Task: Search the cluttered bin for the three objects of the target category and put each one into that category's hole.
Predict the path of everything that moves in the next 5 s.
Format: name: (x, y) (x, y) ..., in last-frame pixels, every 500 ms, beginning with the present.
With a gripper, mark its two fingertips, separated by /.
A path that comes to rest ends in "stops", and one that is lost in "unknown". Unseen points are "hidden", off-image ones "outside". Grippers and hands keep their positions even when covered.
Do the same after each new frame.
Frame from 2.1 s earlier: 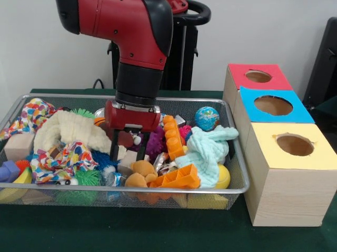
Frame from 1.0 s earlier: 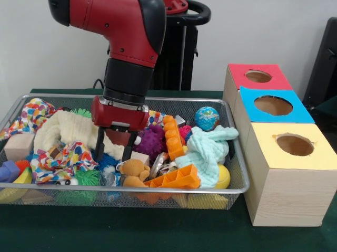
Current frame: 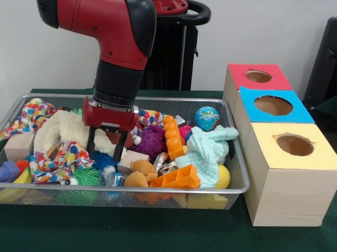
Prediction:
crushed clear plastic bottle with blue label: (113, 184) (113, 184) (114, 184) (118, 185) (124, 186) (139, 186) (144, 186) (139, 187) (133, 189) stops
small tan teddy bear: (140, 176) (141, 176) (142, 176) (145, 175) (151, 174) (162, 170) (165, 169) (159, 170) (154, 173) stops
long orange toy brick: (168, 183) (168, 183) (169, 183) (175, 182) (181, 182) (192, 181) (196, 181) (194, 181) stops
gripper: (111, 160)/(90, 158) (115, 164)/(95, 163) (115, 170)/(94, 170) (127, 174)/(106, 175) (133, 174)/(112, 176) (153, 175)/(133, 177) (155, 175)/(136, 176) (147, 177)/(128, 178) (134, 182)/(114, 183) (129, 184)/(115, 184) (121, 185)/(121, 185)

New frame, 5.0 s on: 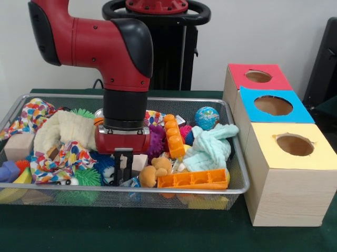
crushed clear plastic bottle with blue label: (133, 190) (136, 183) (111, 158) (143, 147) (168, 133) (173, 115) (186, 98) (197, 90) (195, 84) (210, 74) (228, 71)
small tan teddy bear: (155, 173) (158, 169) (145, 164) (143, 181) (142, 188) stops
gripper: (121, 185)/(121, 185) (122, 181)/(122, 181) (91, 152)/(91, 152) (108, 136)/(108, 136) (153, 127)/(153, 127) (150, 106)/(150, 106) (169, 82)/(169, 82) (185, 76)/(185, 76) (179, 70)/(179, 70) (195, 60)/(195, 60) (212, 56)/(212, 56)

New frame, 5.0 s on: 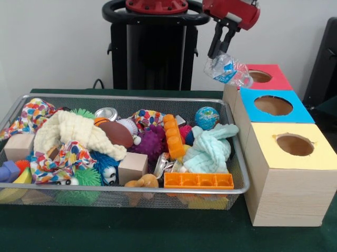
crushed clear plastic bottle with blue label: (228, 71) (234, 72) (244, 77) (254, 87) (256, 93) (244, 93) (245, 94) (249, 95) (259, 98) (263, 100) (261, 97)
gripper: (212, 56)/(212, 56) (219, 55)/(219, 55) (227, 60)/(227, 60) (238, 72)/(238, 72) (242, 79)/(242, 79) (230, 78)/(230, 78) (230, 78)/(230, 78) (232, 78)/(232, 78) (244, 83)/(244, 83) (248, 86)/(248, 86) (246, 84)/(246, 84)

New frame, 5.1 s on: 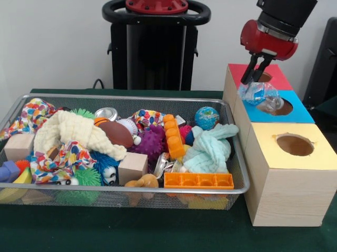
crushed clear plastic bottle with blue label: (260, 97) (263, 96) (267, 98) (267, 98) (267, 98) (266, 95) (264, 94) (264, 94) stops
gripper: (245, 82)/(245, 82) (249, 82)/(249, 82) (252, 84)/(252, 84) (252, 84)/(252, 84) (252, 84)/(252, 84) (250, 81)/(250, 81) (249, 79)/(249, 79) (248, 80)/(248, 80) (249, 80)/(249, 80) (250, 81)/(249, 80) (251, 89)/(237, 82)

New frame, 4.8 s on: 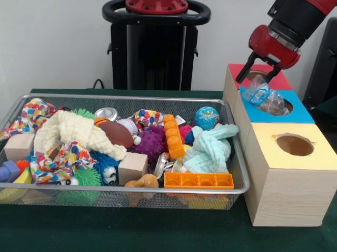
crushed clear plastic bottle with blue label: (264, 97) (264, 97) (265, 98) (256, 97) stops
gripper: (252, 88)/(238, 80) (251, 90)/(237, 82) (247, 90)/(233, 83) (233, 90)/(219, 82) (235, 78)/(221, 70) (239, 71)/(224, 63) (225, 59)/(209, 50) (189, 43)/(172, 33) (155, 40)/(135, 35) (164, 32)/(142, 30) outside

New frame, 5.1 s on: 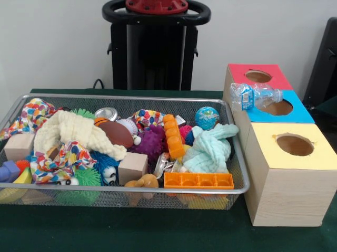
gripper: outside outside outside (191, 34)/(169, 32) (185, 60)/(165, 59) (197, 68)/(178, 69) (205, 71)/(187, 71) (210, 75)/(192, 74) (216, 78)/(197, 77) (220, 87)/(202, 87) (216, 91)/(198, 91)

